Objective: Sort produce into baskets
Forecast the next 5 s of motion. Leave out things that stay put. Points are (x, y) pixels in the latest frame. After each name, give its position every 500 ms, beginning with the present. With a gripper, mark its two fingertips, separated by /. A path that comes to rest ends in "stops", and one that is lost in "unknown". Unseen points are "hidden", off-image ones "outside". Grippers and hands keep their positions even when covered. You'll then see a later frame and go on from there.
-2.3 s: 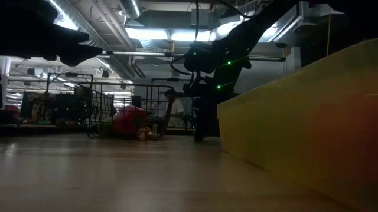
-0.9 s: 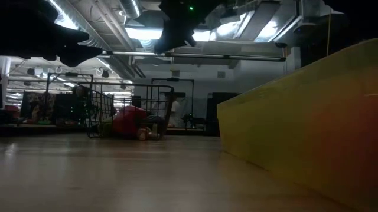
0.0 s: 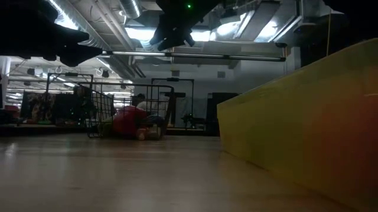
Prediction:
robot's right gripper: (153, 42)/(160, 48) (187, 66)/(192, 71) (232, 70)/(231, 77) (258, 82)/(257, 86) (253, 84)/(253, 86) (260, 84)/(260, 87) (287, 94)/(284, 99) (277, 99)/(273, 99) (278, 99)/(272, 98) (285, 106)/(276, 103) (302, 120)/(290, 114)

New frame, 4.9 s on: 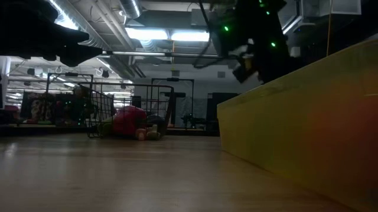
dark red bell pepper: hidden hidden hidden hidden (295, 46) (300, 46) (298, 61) (297, 79) hidden hidden hidden
robot's right gripper: (293, 114)/(282, 108) (306, 137)/(293, 128) (303, 131)/(293, 124) (285, 95)/(281, 93) (303, 72)/(289, 79) (350, 56)/(305, 78) (336, 65)/(298, 84) (350, 63)/(305, 83) (273, 52)/(263, 60) (247, 88)/(254, 94) (241, 109)/(256, 113)

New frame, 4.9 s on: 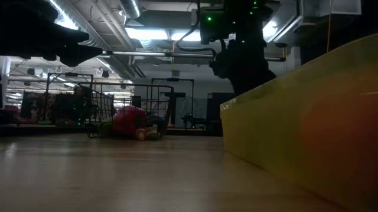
yellow lemon: hidden hidden hidden hidden hidden hidden (250, 75) (257, 68) (264, 61) (268, 64) (267, 89)
robot's right gripper: (241, 107)/(256, 111) (240, 118)/(259, 123) (243, 132)/(263, 136) (254, 140)/(269, 143) (251, 139)/(261, 141) (241, 113)/(250, 116) (240, 80)/(247, 85) (248, 60)/(249, 70) (253, 57)/(252, 70) (259, 59)/(257, 75) (265, 56)/(259, 78)

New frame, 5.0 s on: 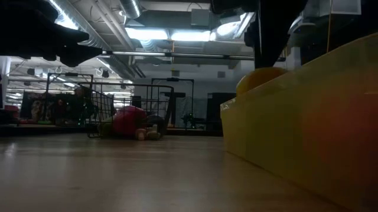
robot's right gripper: (264, 56)/(260, 78) (280, 63)/(274, 82) (284, 62)/(281, 66) (265, 76)/(268, 77) (270, 123)/(281, 125) (278, 137)/(289, 136) (278, 141)/(287, 142) (278, 141)/(284, 142) (256, 131)/(262, 135) (197, 79)/(201, 88) (171, 44)/(175, 53)

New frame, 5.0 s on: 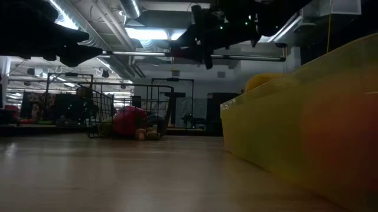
small red produce: (177, 51) (172, 64) (168, 77) (167, 81) (167, 83) (164, 101) (158, 128) stops
robot's right gripper: (171, 44)/(175, 53) (158, 64)/(163, 72) (158, 71)/(163, 79) (162, 77)/(168, 84) (162, 77)/(168, 85) (161, 75)/(169, 86) (158, 71)/(169, 87) (165, 29)/(170, 45) outside outside (297, 28)/(297, 29)

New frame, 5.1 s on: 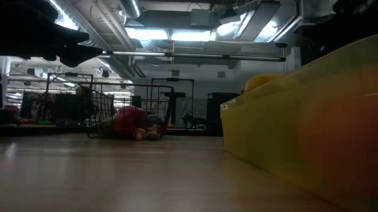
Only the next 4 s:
robot's right gripper: (301, 33)/(300, 34) (306, 39)/(305, 40) (294, 53)/(294, 54) (293, 60)/(292, 61) (291, 64)/(291, 64) stops

